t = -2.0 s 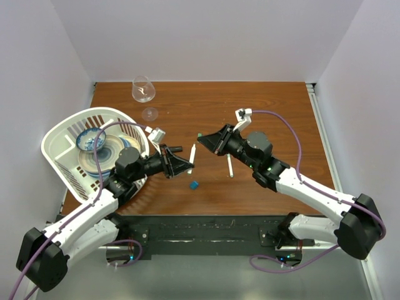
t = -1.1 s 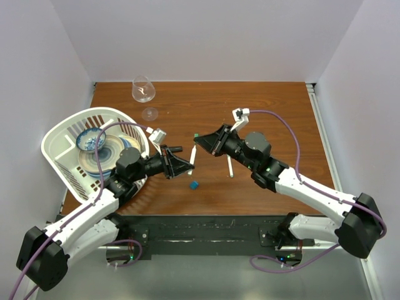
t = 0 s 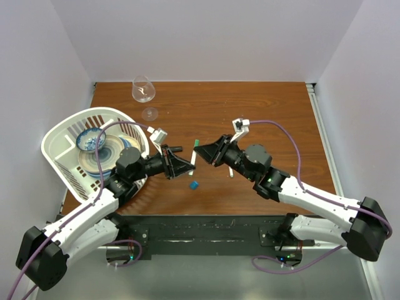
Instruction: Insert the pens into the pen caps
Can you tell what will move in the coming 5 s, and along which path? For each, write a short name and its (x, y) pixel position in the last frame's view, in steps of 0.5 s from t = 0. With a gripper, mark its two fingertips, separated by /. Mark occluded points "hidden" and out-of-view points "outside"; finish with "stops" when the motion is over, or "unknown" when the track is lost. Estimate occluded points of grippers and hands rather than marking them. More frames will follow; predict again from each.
white pen: (193, 160) (192, 158) (192, 163) (192, 165) (194, 166) (196, 164) (198, 168) (197, 172) (195, 173) (191, 151) (198, 138)
green pen cap: (196, 144) (194, 141) hidden hidden (197, 152) (200, 150) (201, 154) hidden hidden (189, 124) (199, 124)
robot's left gripper: (194, 165)/(194, 165) (193, 162)/(193, 163) (193, 170)/(193, 170) (193, 170)/(193, 170) (194, 171)/(194, 171) (197, 168)/(197, 168) (199, 172)/(199, 172) (198, 176)/(198, 176) (195, 178)/(195, 178) (195, 171)/(195, 171) (200, 140)/(200, 140)
robot's right gripper: (194, 148)/(196, 148) (191, 152)/(199, 149) (189, 143)/(197, 139) (190, 145)/(193, 143) (192, 148)/(193, 148) (195, 147)/(196, 147) (197, 152)/(198, 152) (196, 157)/(197, 157) (192, 160)/(193, 160) (197, 155)/(200, 155) (214, 158)/(231, 154)

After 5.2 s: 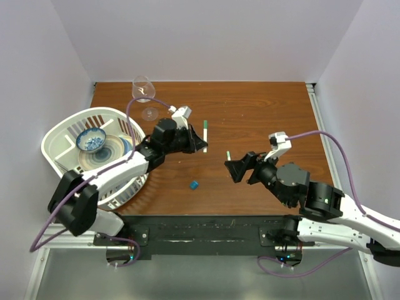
white pen: (205, 138) (218, 158) (221, 163) (225, 164) stops
green pen cap: (206, 124) (219, 146) (220, 152) (224, 153) (224, 153) (224, 153) (224, 153) hidden hidden hidden hidden
black highlighter with blue tip: hidden (172, 149) (172, 149) hidden (172, 149) (172, 149) (172, 149) (172, 149) (183, 146) (190, 140) (187, 138)
robot's left gripper: (206, 144)/(206, 144) (220, 164)/(220, 164) (219, 167)/(223, 166) (194, 139)/(210, 137) (153, 146)/(172, 150) (146, 156)/(165, 166) (145, 156)/(164, 167) (145, 156)/(164, 167) (149, 155)/(168, 163) (166, 157)/(181, 161) (181, 147)/(192, 150)
robot's right gripper: (226, 161)/(244, 157) (236, 163)/(255, 160) (236, 164)/(255, 161) (223, 159)/(244, 154) (191, 144)/(207, 136) (170, 153)/(180, 142) (168, 153)/(176, 141) (171, 149)/(174, 145) (191, 155)/(195, 153) (189, 139)/(194, 139) (186, 139)/(191, 140)

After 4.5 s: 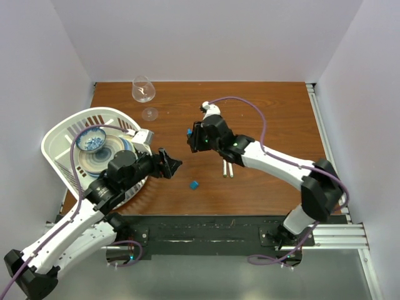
black highlighter with blue tip: (190, 140) (188, 139) (185, 138) (185, 143) (186, 151) (187, 160) (187, 157) (165, 151) (154, 149) stops
robot's left gripper: (165, 157)/(181, 161) (180, 148)/(191, 151) (186, 147)/(192, 149) (188, 150)/(189, 151) (193, 163)/(193, 164) (195, 165)/(197, 169) (193, 163)/(194, 164) (169, 151)/(170, 152) (157, 152)/(159, 153) stops
robot's right gripper: (190, 141)/(195, 140) (186, 139)/(191, 139) (182, 140)/(187, 141) (181, 145)/(191, 144) (184, 148)/(188, 146) (186, 158)/(188, 155) (188, 164)/(193, 158) (198, 177)/(209, 179) (189, 175)/(199, 182) (192, 181)/(201, 188) (192, 181)/(200, 188)

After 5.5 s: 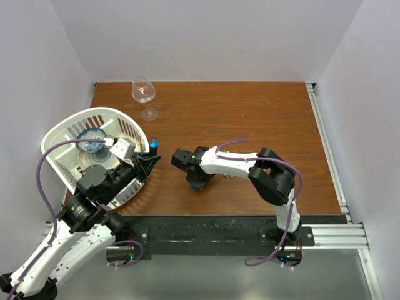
black highlighter with blue tip: (153, 150) (159, 154) (173, 164) (181, 166) (181, 165) (179, 166) (176, 167) (177, 176) (179, 177) (183, 175) (188, 177)
blue highlighter cap: (195, 186) (199, 186) hidden hidden (185, 152) (181, 156) (180, 156) (180, 166) (183, 168) (186, 166) (191, 167)
robot's left gripper: (158, 153)/(159, 154) (164, 156)/(165, 157) (179, 172)/(180, 173) (186, 171)/(187, 172) (186, 170)/(187, 171) (184, 173)/(185, 174) (181, 168)/(182, 169) (184, 181)/(184, 183) (185, 184)/(185, 185) (189, 180)/(190, 181) (193, 184)/(193, 185)
robot's right gripper: (194, 183)/(199, 187) (202, 182)/(206, 184) (199, 156)/(203, 157) (190, 139)/(194, 140) (183, 146)/(187, 146) (181, 157)/(185, 157) (180, 159)/(196, 155) (178, 163)/(187, 153) (178, 169)/(180, 166) (182, 168)/(184, 166) (185, 173)/(187, 171)

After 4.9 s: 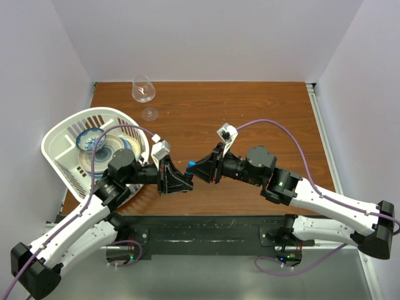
black highlighter with blue tip: (188, 177) (188, 178) (185, 181) (180, 184) (182, 178) (177, 166) (173, 174) (172, 174) (172, 175) (173, 178) (178, 176)
blue highlighter cap: (191, 167) (192, 168) (189, 171) (184, 176) (188, 171) (180, 157) (175, 165) (175, 165) (174, 165) (175, 171) (181, 167)
robot's left gripper: (193, 183)/(193, 185) (192, 184)/(192, 185) (188, 187)/(188, 189) (184, 193)/(184, 194) (186, 186)/(186, 188) (183, 169)/(183, 171) (181, 179)/(181, 181) (181, 179)/(180, 182) (181, 180)/(181, 182) (182, 182)/(182, 185) (187, 179)/(186, 181)
robot's right gripper: (185, 172)/(187, 170) (187, 175)/(189, 173) (182, 179)/(184, 177) (177, 186)/(179, 184) (181, 177)/(184, 175) (174, 185)/(186, 171) (174, 163)/(189, 147) (161, 174)/(170, 161) (163, 169)/(169, 161) (169, 167)/(171, 165) (173, 164)/(175, 162)

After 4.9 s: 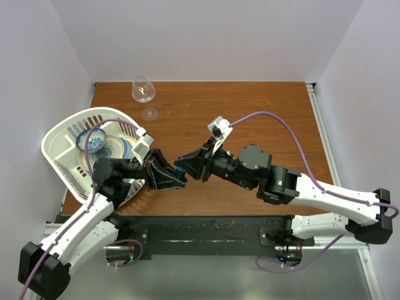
black highlighter with blue tip: (178, 176) (178, 177) (175, 179) (172, 179) (168, 180) (167, 180) (179, 165) (197, 146) (206, 157) (210, 163) (210, 163)
blue highlighter cap: (181, 167) (180, 169) (177, 171) (174, 171) (170, 172) (169, 171) (180, 155) (197, 133) (206, 146) (210, 153) (207, 154)
robot's left gripper: (186, 179)/(186, 181) (187, 183)/(186, 185) (182, 185)/(181, 186) (178, 184)/(177, 185) (176, 188)/(175, 189) (174, 191)/(173, 193) (181, 151)/(181, 152) (200, 149)/(201, 149) (209, 161)/(211, 160) (208, 165)/(214, 164) (198, 143)/(214, 144)
robot's right gripper: (173, 165)/(175, 163) (172, 168)/(174, 166) (170, 172)/(172, 170) (166, 173)/(168, 171) (161, 177)/(163, 174) (157, 180)/(158, 177) (182, 185)/(197, 171) (211, 177)/(231, 167) (223, 173)/(243, 167) (222, 176)/(243, 170) (221, 178)/(243, 172)

